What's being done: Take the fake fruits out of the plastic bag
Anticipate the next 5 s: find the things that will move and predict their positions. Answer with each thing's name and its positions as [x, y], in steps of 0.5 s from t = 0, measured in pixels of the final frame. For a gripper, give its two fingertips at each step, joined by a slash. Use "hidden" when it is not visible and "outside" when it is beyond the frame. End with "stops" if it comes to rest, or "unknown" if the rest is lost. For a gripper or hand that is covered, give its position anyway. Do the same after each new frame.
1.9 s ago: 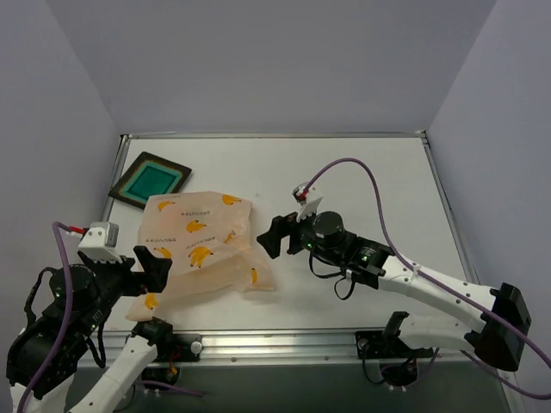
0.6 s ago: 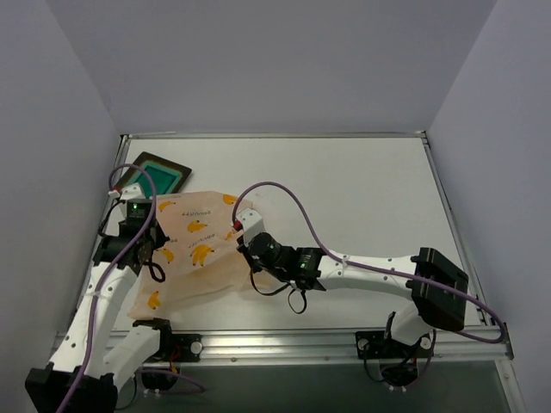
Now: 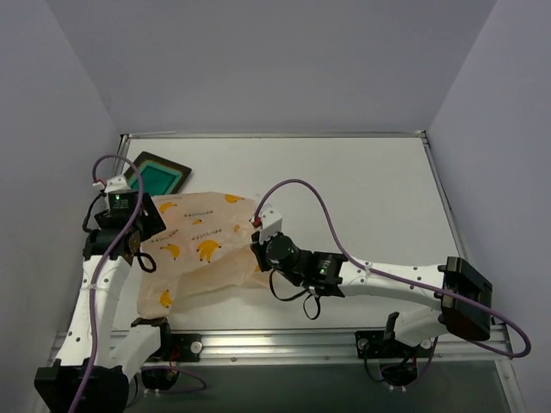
banana-print plastic bag: [202, 249] [209, 243] [209, 238] [212, 237] [214, 238] [210, 235] [208, 233] [210, 234] [213, 234] [217, 233] [221, 231]
fake orange: hidden hidden hidden hidden hidden hidden [199, 237] hidden hidden hidden [214, 263]
robot's left gripper: [133, 234]/[157, 223] [183, 210]/[183, 210] [167, 216]/[194, 208] [161, 253]/[189, 245] [180, 247]/[180, 247] [171, 227]/[171, 227] [173, 217]/[173, 217] [171, 221]/[171, 221] [168, 224]/[168, 224] [168, 235]/[168, 235] [173, 242]/[173, 242]
robot's right gripper: [251, 247]/[251, 247] [253, 251]/[253, 251] [253, 256]/[258, 253] [255, 216]/[276, 207] [265, 179]/[284, 177] [229, 198]/[242, 197] [233, 198]/[233, 198] [225, 179]/[225, 179] [229, 188]/[229, 188] [235, 182]/[235, 182] [238, 180]/[238, 180]

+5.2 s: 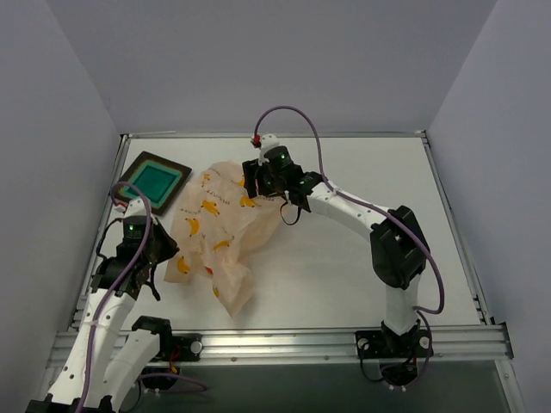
banana-print plastic bag: [223, 231] [223, 227] [232, 215] [239, 218] [245, 221] [249, 223] [248, 224] [244, 225] stops
robot's left gripper: [176, 241]/[176, 241] [181, 231]/[181, 231] [180, 216]/[180, 216] [169, 208]/[173, 207] [185, 232]/[185, 232] [234, 270]/[235, 270] [240, 260]/[244, 260] [210, 245]/[229, 245] [213, 254]/[238, 255] [213, 257]/[235, 258] [214, 247]/[236, 248]
robot's right gripper: [245, 186]/[260, 180] [235, 205]/[265, 189] [215, 272]/[242, 246] [245, 244]/[247, 242] [256, 237]/[256, 237] [253, 228]/[253, 228] [259, 230]/[259, 230] [264, 233]/[264, 233] [265, 233]/[265, 233] [265, 236]/[265, 236] [270, 239]/[270, 239]

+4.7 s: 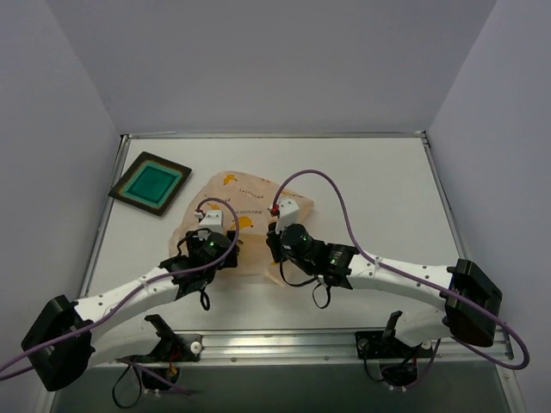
fake orange: hidden [208, 223] [201, 190] hidden hidden hidden [158, 188] stops
robot's left gripper: [211, 249]/[233, 249] [218, 247]/[237, 252] [188, 177]/[212, 172] [149, 180]/[168, 169] [149, 188]/[170, 176] [153, 166]/[164, 158] [208, 228]/[212, 228] [240, 251]/[246, 252] [227, 235]/[240, 235] [229, 237]/[248, 238] [235, 234]/[235, 234]
robot's right gripper: [268, 241]/[268, 241] [272, 236]/[272, 236] [270, 236]/[270, 236] [266, 241]/[266, 241] [265, 240]/[265, 240] [266, 239]/[266, 239] [267, 223]/[267, 223] [256, 208]/[256, 208] [263, 221]/[263, 221] stops

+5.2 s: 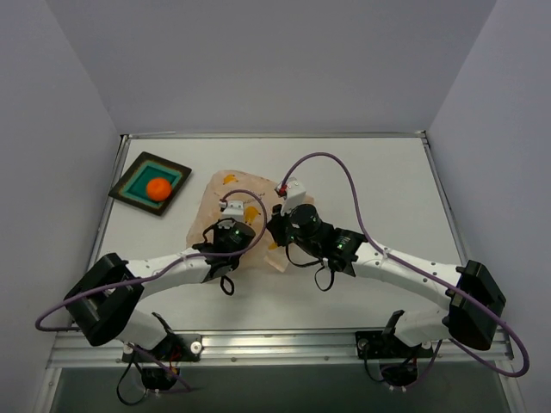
banana-print plastic bag: [247, 221] [248, 221] [247, 222] [245, 223] [243, 224] [242, 224] [243, 223] [244, 219] [245, 216] [242, 213] [240, 208]
red berries with green leaves: hidden [236, 248] [240, 226] [187, 189] [146, 165] [155, 168] stops
robot's left gripper: [232, 236]/[232, 236] [227, 237]/[227, 237] [233, 216]/[233, 216] [179, 159]/[179, 159] [136, 142]/[136, 142] [144, 150]/[146, 150] [140, 142]/[153, 134] [225, 205]/[230, 204] [256, 236]/[261, 237] [222, 218]/[239, 219] [211, 220]/[238, 220]
robot's right gripper: [267, 225]/[267, 225] [272, 220]/[272, 220] [275, 220]/[275, 220] [279, 226]/[279, 226] [275, 230]/[275, 230] [271, 230]/[271, 230] [272, 227]/[272, 227] [272, 210]/[272, 210] stops

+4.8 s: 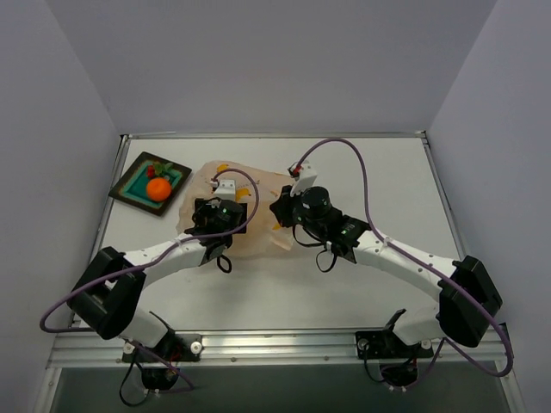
banana-print plastic bag: [240, 211] [239, 204] [240, 211] [240, 213] [241, 213] [244, 213] [245, 213] [247, 212] [250, 209] [253, 204] [249, 212]
robot's left gripper: [212, 215]/[238, 215] [212, 219]/[231, 218] [220, 232]/[220, 232] [212, 235]/[212, 235] [201, 223]/[201, 223] [156, 235]/[157, 235] [135, 239]/[136, 239] [135, 246]/[135, 246] [166, 235]/[166, 235] [186, 208]/[186, 208] [157, 214]/[173, 211]
robot's right gripper: [271, 206]/[271, 206] [271, 208]/[271, 208] [273, 231]/[273, 231] [261, 214]/[275, 204] [228, 216]/[240, 197] [200, 237]/[206, 211] [184, 241]/[183, 212] [184, 232]/[184, 228] [195, 223]/[195, 223] [206, 211]/[206, 211] [181, 218]/[181, 218]

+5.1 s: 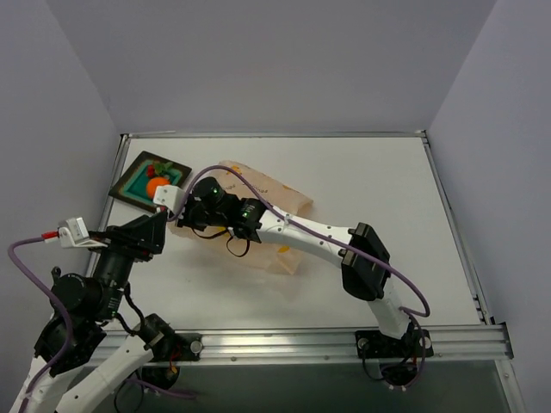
banana-print plastic bag: [247, 216] [239, 214] [232, 210] [238, 202] [233, 196] [231, 200] [237, 216] [242, 213] [244, 213] [239, 208] [244, 207]
robot's left gripper: [150, 216]/[165, 213] [187, 236]/[194, 236] [230, 233]/[237, 233] [235, 234]/[242, 233] [237, 232]/[244, 231] [253, 235]/[259, 235] [255, 240]/[263, 239] [224, 239]/[237, 235] [232, 235]/[251, 230] [235, 229]/[254, 226] [240, 221]/[262, 218]
robot's right gripper: [177, 216]/[177, 216] [174, 181]/[174, 181] [179, 182]/[179, 182] [202, 191]/[218, 178] [266, 162]/[290, 155] [275, 185]/[295, 185] [276, 191]/[276, 191] [280, 174]/[280, 174] [279, 184]/[279, 184] [263, 173]/[263, 173] [269, 180]/[269, 180]

